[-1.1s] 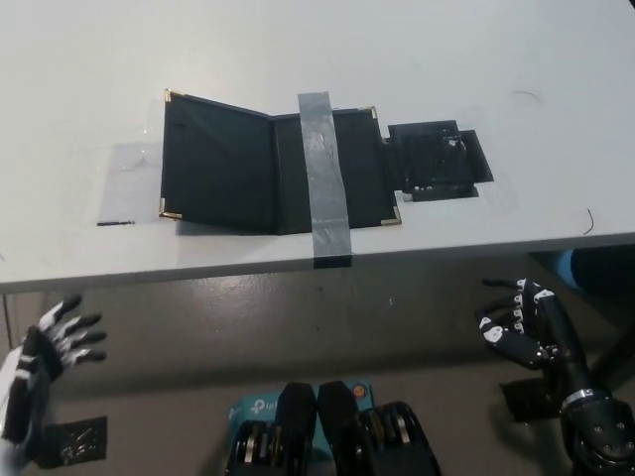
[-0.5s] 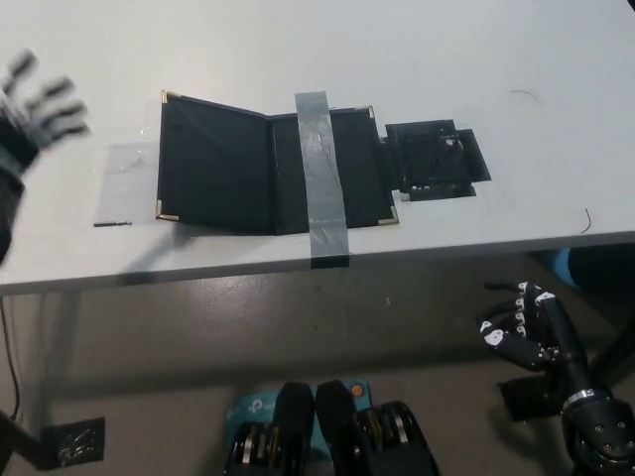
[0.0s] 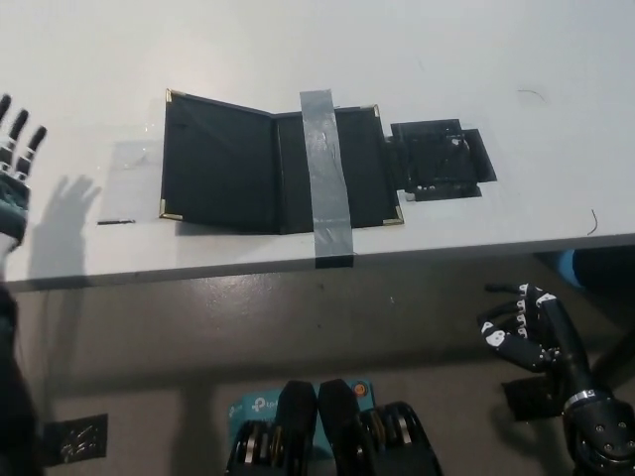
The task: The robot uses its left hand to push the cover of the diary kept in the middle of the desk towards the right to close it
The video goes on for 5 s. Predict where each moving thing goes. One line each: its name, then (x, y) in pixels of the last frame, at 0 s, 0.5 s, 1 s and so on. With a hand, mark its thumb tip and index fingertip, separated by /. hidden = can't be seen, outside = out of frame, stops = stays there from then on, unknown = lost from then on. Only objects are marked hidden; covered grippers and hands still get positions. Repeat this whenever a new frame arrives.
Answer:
black diary with gold corners: (278, 167) (278, 167) (278, 167) (281, 165) (296, 158) (319, 154) (348, 153) (353, 165) (346, 166) (333, 168) (333, 168)
left hand: (0, 134)/(0, 98) (20, 144)/(71, 131) (57, 160)/(128, 162) (89, 166)/(153, 170) (187, 156)/(232, 163) (261, 153)/(271, 150) (351, 164)/(323, 149) (358, 218)/(350, 161) (418, 213)/(439, 151) (525, 185)/(568, 121) (473, 118)/(439, 0)
right hand: (481, 318)/(485, 288) (481, 317)/(486, 286) (480, 312)/(484, 281) (481, 307)/(483, 276) (483, 305)/(486, 274) (480, 310)/(480, 278) (476, 311)/(475, 284) (462, 320)/(459, 295) (458, 322)/(448, 299) (459, 321)/(443, 296) (466, 331)/(449, 308)

